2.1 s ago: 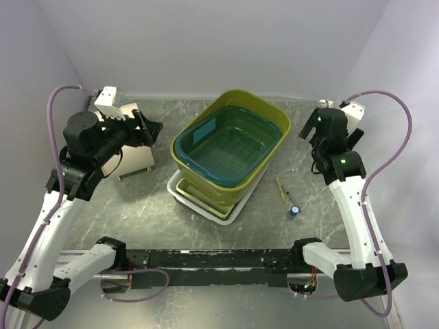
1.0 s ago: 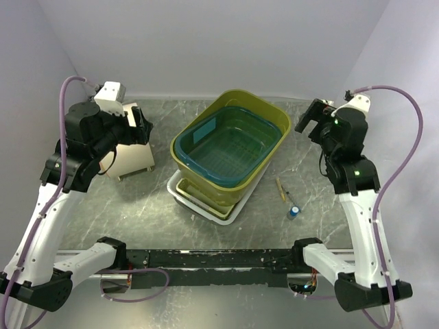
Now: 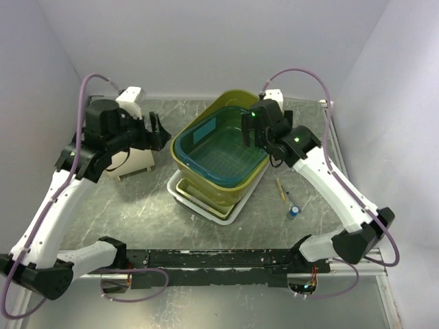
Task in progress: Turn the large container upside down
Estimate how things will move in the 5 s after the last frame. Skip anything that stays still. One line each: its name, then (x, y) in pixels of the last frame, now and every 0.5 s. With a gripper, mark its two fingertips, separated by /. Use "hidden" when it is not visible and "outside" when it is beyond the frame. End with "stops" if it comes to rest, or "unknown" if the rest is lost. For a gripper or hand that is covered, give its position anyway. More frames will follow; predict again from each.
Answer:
translucent teal tub: (228, 147) (228, 147) (229, 146) (223, 141) (222, 141) (222, 141) (222, 141) (222, 139) (225, 136) (231, 121) (234, 120)
large olive slotted container: (230, 147) (230, 147) (230, 146) (224, 141) stops
robot's left gripper: (149, 132)/(171, 136) (169, 137)/(190, 143) (169, 142)/(190, 147) (169, 138)/(190, 144) (173, 118)/(195, 127) (233, 148)/(251, 162) (246, 163)/(259, 171) (248, 164)/(258, 171) (251, 158)/(254, 161) (220, 116)/(224, 118) (219, 102)/(223, 105)
robot's right gripper: (249, 136)/(278, 135) (275, 142)/(301, 149) (273, 135)/(279, 137) (254, 110)/(274, 113) (267, 103)/(294, 105) (279, 118)/(307, 125) (287, 118)/(316, 125) (288, 118)/(316, 126) (288, 118)/(317, 126) (282, 103)/(310, 112) (278, 97)/(303, 98)

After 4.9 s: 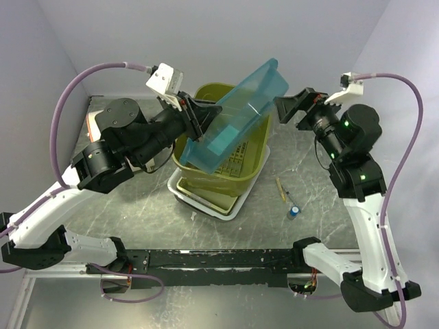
translucent teal tub: (235, 118) (231, 129) (213, 140) (216, 147) (214, 150) (209, 151) (213, 126) (221, 95) (259, 76) (292, 81) (311, 106)
robot's left gripper: (217, 104)/(222, 106) (217, 101)/(221, 103) (206, 115)/(208, 119) (219, 130)/(221, 134) (221, 135)/(223, 139) (217, 132)/(219, 136) (203, 91)/(225, 124) (162, 72)/(190, 104) (178, 85)/(205, 109) (183, 95)/(210, 115) (204, 108)/(230, 127)
robot's right gripper: (276, 97)/(302, 100) (274, 82)/(301, 72) (245, 110)/(261, 88) (243, 129)/(247, 94) (233, 150)/(229, 126) (229, 138)/(228, 136) (231, 126)/(231, 123) (243, 89)/(245, 87) (290, 56)/(292, 55) (344, 54)/(346, 54) (344, 80)/(346, 81)

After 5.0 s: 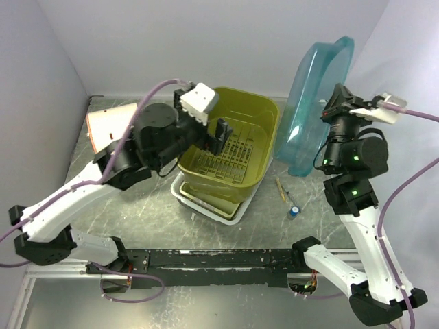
translucent teal tub: (313, 108) (312, 134) (315, 138) (297, 134) (295, 130) (295, 135) (296, 140) (299, 143) (307, 143) (312, 143) (313, 143)
yellow pencil: (281, 190) (281, 190) (281, 190) (281, 190) (281, 190) (275, 195) (270, 201) (268, 204) stops
robot's left gripper: (206, 110)/(232, 128) (188, 110)/(212, 123) (184, 114)/(209, 125) (183, 117)/(207, 127) (181, 117)/(205, 127) (180, 117)/(204, 127) (182, 121)/(206, 132) (183, 126)/(207, 135) (184, 126)/(207, 136) (191, 124)/(214, 134) (194, 119)/(216, 128)
robot's right gripper: (341, 83)/(343, 84) (331, 108)/(334, 109) (338, 109)/(340, 110) (315, 107)/(316, 108) (310, 101)/(310, 103) (323, 107)/(330, 120) (296, 99)/(312, 111) (278, 127)/(278, 128) (281, 138)/(281, 138) (293, 121)/(294, 121) (282, 114)/(295, 122)

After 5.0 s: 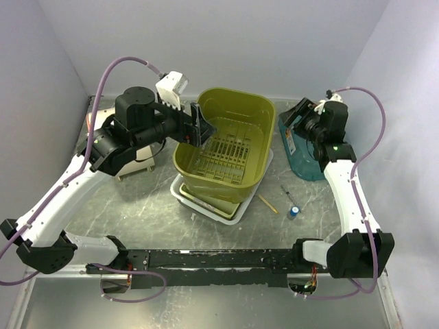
large olive slotted container: (225, 145) (226, 145) (228, 143) (230, 142) (233, 140) (233, 140) (233, 140) (233, 140) (234, 139) (214, 116) (163, 96)
cream cylindrical bin: (121, 141) (121, 141) (121, 141) (121, 141) (121, 141) (119, 141) (84, 135) stops
robot's left gripper: (194, 119)/(215, 129) (195, 137)/(217, 146) (209, 150)/(233, 163) (201, 141)/(226, 152) (156, 125)/(182, 126) (156, 139)/(179, 136) (125, 134)/(145, 126) (174, 108)/(194, 110) (198, 126)/(209, 130) (184, 105)/(184, 105) (127, 80)/(128, 80)
robot's right gripper: (281, 115)/(294, 123) (272, 134)/(290, 145) (279, 133)/(299, 144) (275, 130)/(295, 141) (275, 123)/(295, 132) stops

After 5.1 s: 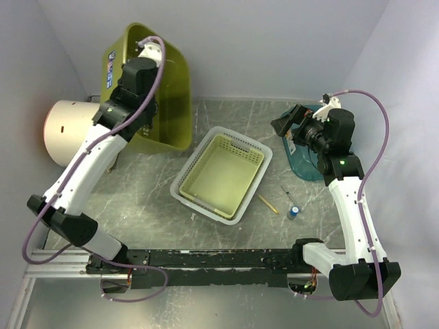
large olive slotted container: (147, 92) (145, 98) (146, 114) (149, 127) (150, 127) (151, 127) (156, 126) (156, 126) (156, 126) (154, 127) (159, 125)
pale green perforated basket: (222, 176) (222, 176) (222, 176) (222, 176) (226, 178) (231, 180) (235, 182) stops
white perforated basket: (222, 175) (222, 175) (222, 175) (222, 175) (226, 177) (231, 180) (235, 181) stops
robot's left gripper: (123, 81)/(124, 82) (132, 85)/(133, 85) (138, 82)/(158, 94) (149, 85)/(176, 88) (114, 106)/(138, 98) (114, 110)/(136, 101) (116, 113)/(138, 104) (116, 126)/(138, 117) (120, 142)/(140, 132) (133, 152)/(147, 143) (146, 143)/(147, 142)
robot's right gripper: (273, 122)/(293, 129) (273, 123)/(293, 131) (273, 123)/(292, 131) (271, 124)/(290, 130) (193, 155)/(214, 150) (224, 191)/(247, 188) (207, 149)/(231, 146) (166, 122)/(184, 120) (167, 123)/(172, 122) (174, 120)/(177, 120) (183, 115)/(185, 115)

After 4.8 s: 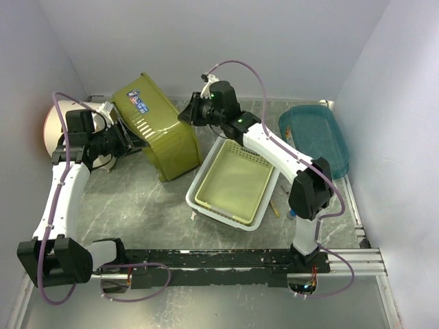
pale green perforated basket: (235, 182) (235, 182) (235, 182) (235, 182) (235, 182) (235, 182) (235, 182) (235, 181) (206, 146) (173, 138) (141, 184)
robot's left gripper: (143, 148)/(148, 144) (148, 137)/(148, 137) (161, 120)/(161, 120) (164, 120)/(164, 120) (163, 121)/(168, 118) (162, 113)/(177, 111) (156, 127)/(172, 126) (156, 128)/(172, 127) (153, 126)/(170, 124) (127, 103)/(150, 100) (90, 80)/(117, 74)
robot's right gripper: (179, 117)/(182, 117) (187, 115)/(189, 116) (198, 126)/(199, 128) (190, 143)/(199, 149) (209, 127)/(224, 131) (221, 155)/(235, 160) (209, 167)/(221, 171) (214, 164)/(215, 164) (202, 134)/(203, 134) (184, 129)/(184, 128) (152, 178)/(152, 177)

